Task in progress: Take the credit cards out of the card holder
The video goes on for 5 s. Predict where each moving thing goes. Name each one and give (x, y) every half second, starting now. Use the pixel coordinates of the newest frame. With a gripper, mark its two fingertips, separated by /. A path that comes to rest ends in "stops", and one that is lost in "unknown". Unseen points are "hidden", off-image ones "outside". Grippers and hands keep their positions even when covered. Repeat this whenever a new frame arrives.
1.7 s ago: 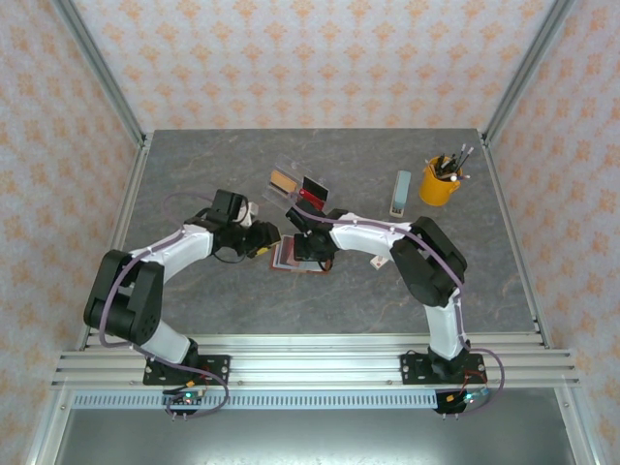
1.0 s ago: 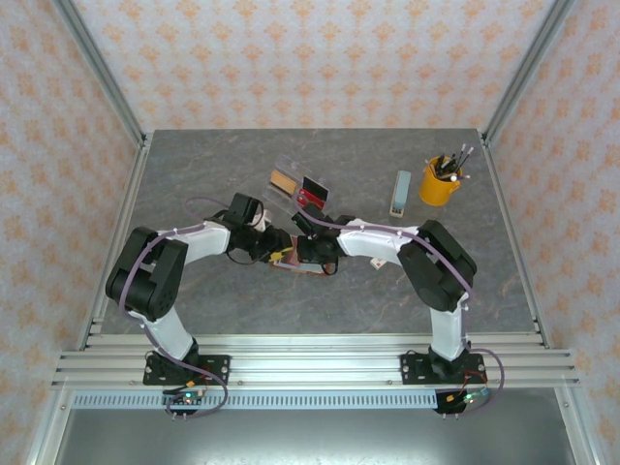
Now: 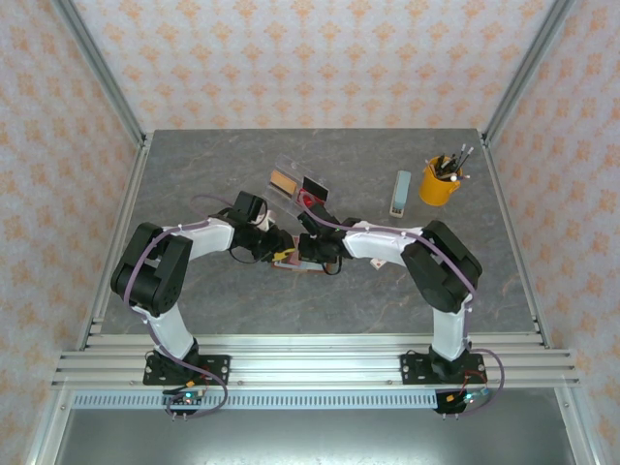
robot's left gripper: (288, 254)/(295, 249) (292, 254)/(296, 250) (295, 254)/(299, 251) (309, 257)/(316, 252) (318, 253)/(328, 247) (315, 248)/(322, 243) (276, 233)/(281, 230) (280, 247)/(285, 245) (292, 247)/(294, 245) stops
robot's right gripper: (304, 254)/(307, 255) (303, 254)/(306, 254) (306, 246)/(318, 248) (321, 234)/(339, 237) (328, 226)/(348, 231) (325, 230)/(344, 234) (301, 239)/(313, 242) (305, 242)/(311, 245) (307, 245)/(312, 247) stops

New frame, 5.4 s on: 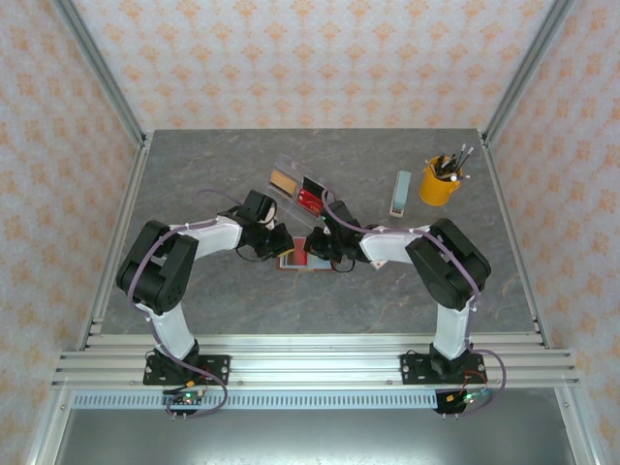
red credit card: (297, 252) (296, 252) (298, 252) (298, 253) (298, 253) (300, 253) (301, 254) (298, 254) (297, 254) (300, 254) (310, 251)
robot's right gripper: (306, 248)/(308, 249) (307, 249)/(308, 249) (307, 249)/(310, 250) (306, 250)/(310, 251) (307, 250)/(309, 251) (309, 251)/(310, 251) (311, 252)/(315, 253) (306, 251)/(311, 254) (305, 251)/(309, 253) (306, 252)/(307, 252) (320, 251)/(320, 251)

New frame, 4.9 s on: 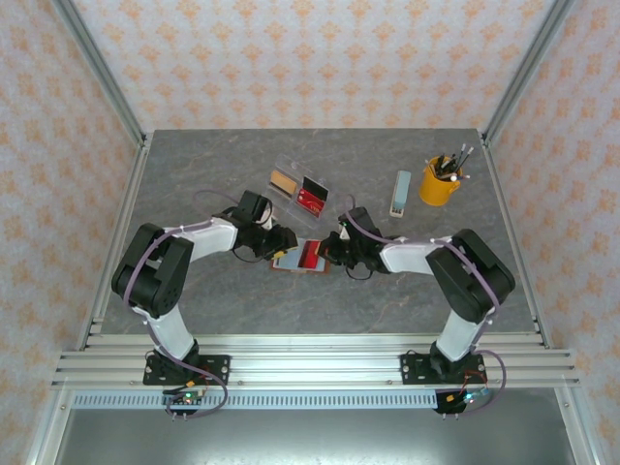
red credit card: (309, 255) (316, 234) (315, 222) (314, 209) (310, 202) (314, 190) (310, 195) stops
robot's left gripper: (285, 252)/(296, 246) (288, 233)/(301, 225) (305, 215)/(312, 209) (309, 201)/(310, 201) (302, 197)/(303, 196) (264, 213)/(284, 196) (226, 228)/(255, 210) (224, 233)/(253, 215) (234, 236)/(262, 219) (236, 237)/(263, 220) (235, 240)/(263, 224)
robot's right gripper: (318, 252)/(318, 252) (323, 232)/(323, 232) (321, 212)/(321, 212) (315, 204)/(317, 207) (310, 206)/(310, 208) (322, 195)/(322, 195) (312, 204)/(312, 204) (315, 198)/(315, 198) (314, 197)/(314, 197) (312, 198)/(316, 195) (310, 194)/(319, 187)

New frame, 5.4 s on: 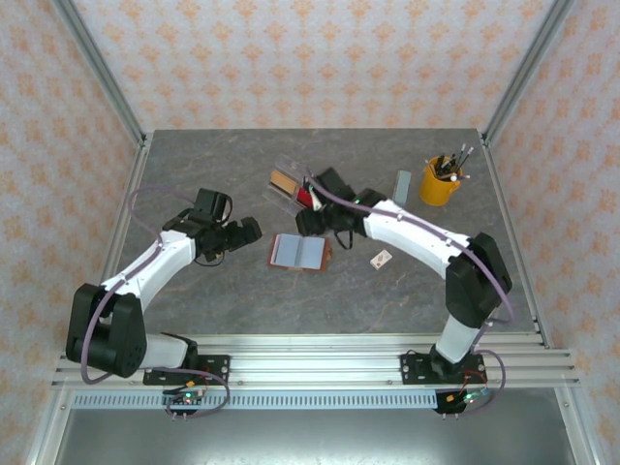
robot's left gripper: (225, 248)/(255, 234) (218, 248)/(249, 234) (222, 251)/(252, 238) (251, 251)/(266, 242) (276, 258)/(281, 255) (276, 258)/(282, 255) (282, 256)/(283, 255) (284, 251)/(285, 250) (293, 250)/(295, 248) (300, 248)/(302, 247) (276, 249)/(285, 244)
robot's right gripper: (303, 224)/(318, 220) (287, 254)/(306, 255) (292, 255)/(309, 256) (298, 255)/(310, 256) (299, 255)/(309, 255) (297, 254)/(307, 255) (298, 255)/(306, 255) (300, 252)/(313, 254) (303, 245)/(317, 248) (315, 238)/(329, 242) (308, 241)/(322, 245)

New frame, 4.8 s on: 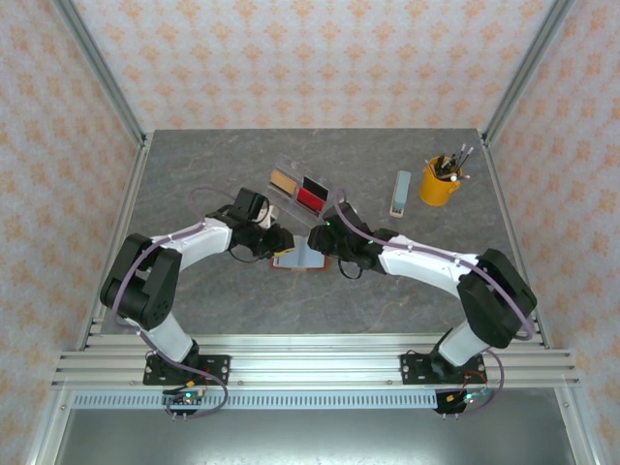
brown card holder: (300, 253) (305, 253) (307, 254) (307, 254) (307, 254) (308, 254) (308, 254) (308, 254) (293, 258) (283, 260) (280, 260)
robot's left gripper: (288, 250)/(294, 247) (276, 253)/(285, 248) (283, 254)/(288, 251) (287, 255)/(292, 252) (283, 256)/(287, 255) (285, 257)/(289, 255) (288, 257)/(292, 255) (292, 255)/(292, 255) (275, 255)/(276, 254) (268, 257)/(268, 257) (273, 255)/(273, 255)
robot's right gripper: (314, 238)/(328, 242) (305, 250)/(318, 253) (305, 255)/(318, 258) (303, 255)/(316, 258) (304, 255)/(315, 258) (304, 255)/(315, 258) (306, 256)/(314, 258) (307, 256)/(313, 258) (302, 245)/(313, 248) (309, 236)/(322, 239) (316, 237)/(328, 241)

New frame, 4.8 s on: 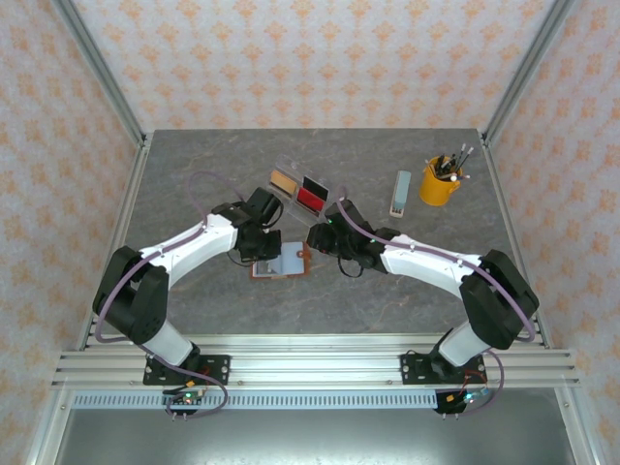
robot's left gripper: (271, 255)/(271, 255) (276, 253)/(277, 253) (285, 255)/(287, 255) (290, 256)/(303, 253) (290, 249)/(304, 245) (286, 255)/(306, 249) (276, 242)/(300, 233) (248, 251)/(269, 237) (236, 255)/(256, 239) (244, 259)/(259, 246) (260, 262)/(267, 257)
robot's right gripper: (312, 237)/(324, 241) (318, 237)/(331, 241) (319, 237)/(332, 241) (322, 237)/(334, 241) (324, 234)/(337, 239) (323, 235)/(336, 240) (319, 236)/(332, 240) (277, 247)/(288, 246) (274, 262)/(291, 259) stops

